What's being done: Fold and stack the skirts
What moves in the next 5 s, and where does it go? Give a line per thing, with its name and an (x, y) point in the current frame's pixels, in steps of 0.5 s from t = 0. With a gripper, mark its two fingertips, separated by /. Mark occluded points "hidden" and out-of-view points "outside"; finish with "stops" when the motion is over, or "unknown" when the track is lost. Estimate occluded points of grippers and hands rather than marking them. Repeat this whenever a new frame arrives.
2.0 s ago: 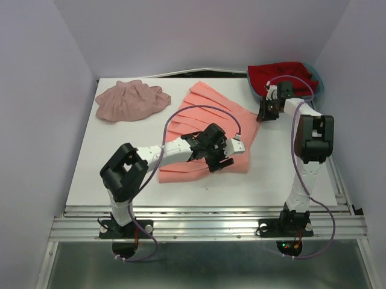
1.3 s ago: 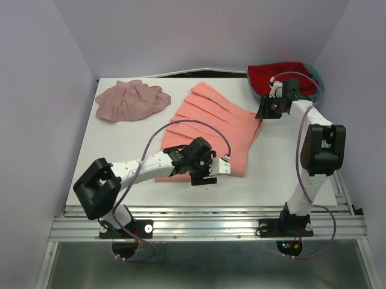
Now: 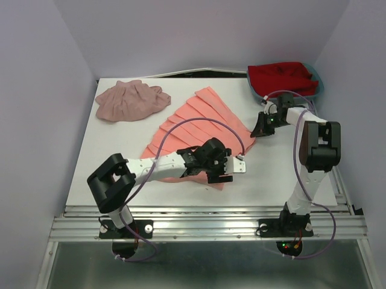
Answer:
coral pleated skirt: (201, 142) (201, 142) (201, 142) (201, 141) (201, 140) (202, 140) (197, 138) (195, 138) (197, 135) (200, 126) (202, 125)
robot's left gripper: (223, 162)/(223, 179) (222, 172)/(221, 182) (223, 175)/(223, 175) (223, 162)/(223, 181) (224, 167)/(222, 186) (225, 167)/(222, 187) (228, 153)/(231, 174) (162, 160)/(167, 170) (166, 154)/(171, 161) (178, 155)/(186, 165) (169, 147)/(174, 161)
robot's right gripper: (251, 136)/(251, 136) (251, 137)/(251, 137) (250, 137)/(251, 137) (251, 135)/(251, 135) (253, 131)/(253, 131) (259, 139)/(259, 139) (239, 121)/(248, 122) (233, 118)/(237, 117) (222, 168)/(222, 168) (233, 145)/(235, 145) (242, 153)/(244, 149)

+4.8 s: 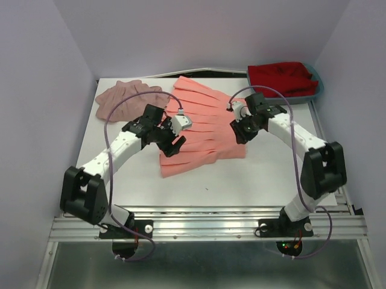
coral pleated skirt: (202, 126) (202, 125) (201, 123) (199, 121) (206, 131) (208, 140) (206, 146) (210, 143) (215, 143) (218, 144) (218, 145)
robot's left gripper: (171, 140)/(179, 153) (168, 156)/(173, 169) (169, 155)/(174, 169) (167, 159)/(171, 174) (169, 164)/(169, 164) (163, 160)/(163, 160) (163, 139)/(163, 139) (190, 108)/(190, 108) (207, 105)/(210, 113) (185, 82)/(199, 97) (186, 150)/(192, 155)
robot's right gripper: (237, 143)/(241, 139) (242, 165)/(244, 159) (236, 156)/(237, 150) (232, 153)/(232, 153) (239, 170)/(239, 170) (239, 171)/(239, 171) (237, 173)/(237, 173) (251, 160)/(251, 160) (257, 162)/(257, 162) (259, 141)/(263, 139) (258, 149)/(258, 149)

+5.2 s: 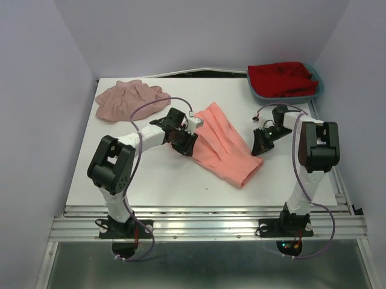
coral pleated skirt: (218, 145) (209, 129) (209, 129) (209, 129) (209, 129) (209, 129) (210, 130) stops
robot's left gripper: (187, 151)/(192, 154) (162, 108)/(172, 112) (202, 126)/(212, 136) (208, 152)/(218, 159) (218, 160)/(218, 160) (222, 162)/(222, 162) (230, 164)/(230, 164) (233, 157)/(233, 157) (233, 165)/(233, 165) (224, 150)/(232, 160) (206, 153)/(210, 156)
robot's right gripper: (252, 156)/(253, 156) (231, 158)/(232, 158) (230, 150)/(235, 153) (229, 157)/(232, 160) (229, 159)/(230, 160) (230, 160)/(230, 160) (229, 161)/(229, 161) (229, 162)/(229, 162) (230, 162)/(230, 162) (232, 154)/(237, 156) (224, 135)/(228, 137)

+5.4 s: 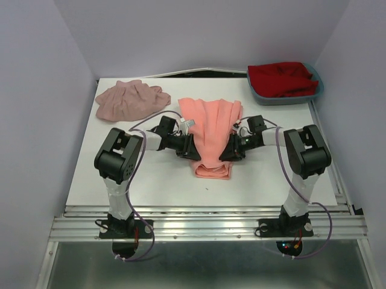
coral pleated skirt: (212, 134) (211, 134) (209, 134) (210, 138) (210, 139) (210, 143) (211, 150) (212, 161) (213, 169) (214, 170) (217, 169)
robot's left gripper: (199, 159)/(202, 159) (201, 158)/(206, 160) (211, 167)/(215, 185) (211, 171)/(213, 189) (215, 176)/(215, 182) (212, 183)/(212, 183) (213, 191)/(213, 191) (222, 189)/(222, 189) (219, 163)/(219, 163) (211, 148)/(211, 148) (212, 150)/(212, 150)
robot's right gripper: (220, 159)/(223, 161) (221, 152)/(226, 154) (218, 146)/(222, 146) (219, 169)/(222, 170) (219, 170)/(221, 171) (216, 147)/(222, 148) (216, 114)/(223, 114) (214, 132)/(217, 132) (216, 154)/(217, 154) (218, 158)/(219, 158) (220, 144)/(224, 143)

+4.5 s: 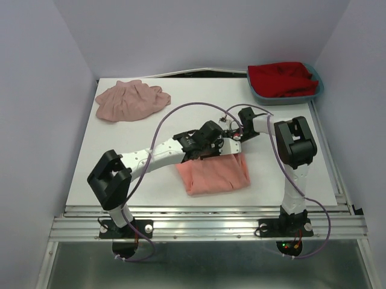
coral pleated skirt: (214, 170) (217, 169) (217, 168) (216, 166) (215, 166) (213, 158) (217, 148) (217, 148) (216, 148) (213, 147) (209, 146)
robot's left gripper: (211, 148)/(211, 148) (212, 150)/(212, 150) (213, 144)/(213, 152) (194, 90)/(206, 108) (207, 155)/(212, 159) (199, 144)/(203, 144) (163, 93)/(183, 101) (137, 124)/(154, 121) (141, 154)/(154, 146) (157, 160)/(169, 152) (174, 154)/(185, 147)
robot's right gripper: (218, 158)/(219, 158) (220, 144)/(224, 143) (233, 121)/(240, 123) (242, 95)/(246, 97) (217, 151)/(220, 153) (223, 152)/(226, 154) (225, 118)/(236, 117) (186, 135)/(196, 130) (182, 148)/(191, 143) (184, 145)/(184, 145) (180, 136)/(180, 136)

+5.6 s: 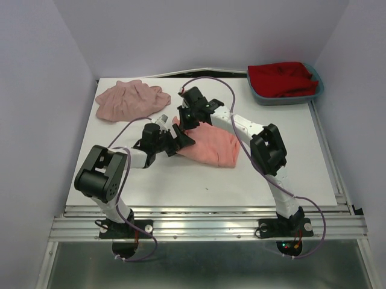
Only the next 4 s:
coral pleated skirt: (207, 143) (207, 141) (205, 140) (203, 137) (203, 131) (200, 128) (191, 116) (164, 92) (139, 86)
robot's left gripper: (184, 148)/(195, 141) (189, 143)/(195, 139) (186, 145)/(188, 143) (182, 144)/(184, 143) (185, 134)/(187, 133) (183, 133)/(185, 132) (175, 120)/(177, 120) (147, 94)/(150, 95) (118, 88)/(121, 87)
robot's right gripper: (180, 130)/(180, 130) (179, 125)/(179, 125) (193, 114)/(208, 114) (234, 130)/(249, 137) (219, 141)/(231, 151) (215, 135)/(225, 142) (204, 123)/(204, 123) (182, 97)/(183, 97) (158, 89)/(159, 89)

